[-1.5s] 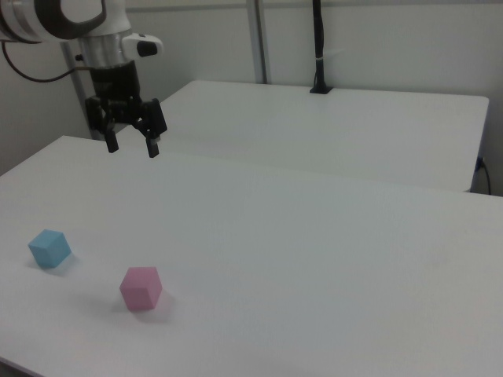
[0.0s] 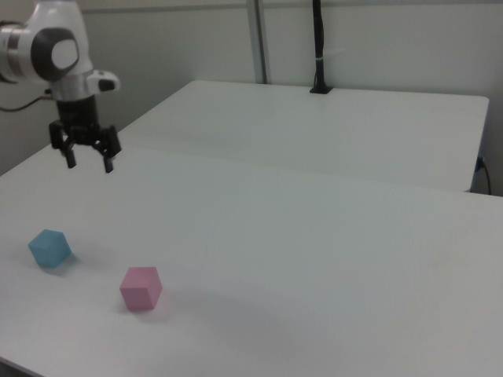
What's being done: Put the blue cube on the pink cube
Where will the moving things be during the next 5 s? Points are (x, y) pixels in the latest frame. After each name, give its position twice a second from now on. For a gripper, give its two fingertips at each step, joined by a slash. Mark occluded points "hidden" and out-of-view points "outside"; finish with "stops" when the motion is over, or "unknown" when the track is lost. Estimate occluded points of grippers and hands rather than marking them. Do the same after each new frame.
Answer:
blue cube: (49, 248) (49, 248) (49, 248) (50, 248) (83, 230) (116, 212) (127, 233) (135, 260) (134, 264) (132, 267) (131, 270)
gripper: (110, 172)/(76, 168) (67, 207)/(34, 205) (59, 245)/(31, 245) (63, 253)/(42, 252) (84, 217)/(66, 217) (132, 214)/(110, 214) (153, 248)/(129, 246) (151, 267)/(128, 266) (155, 269)/(119, 267) (156, 244)/(120, 242) (163, 168)/(129, 163)

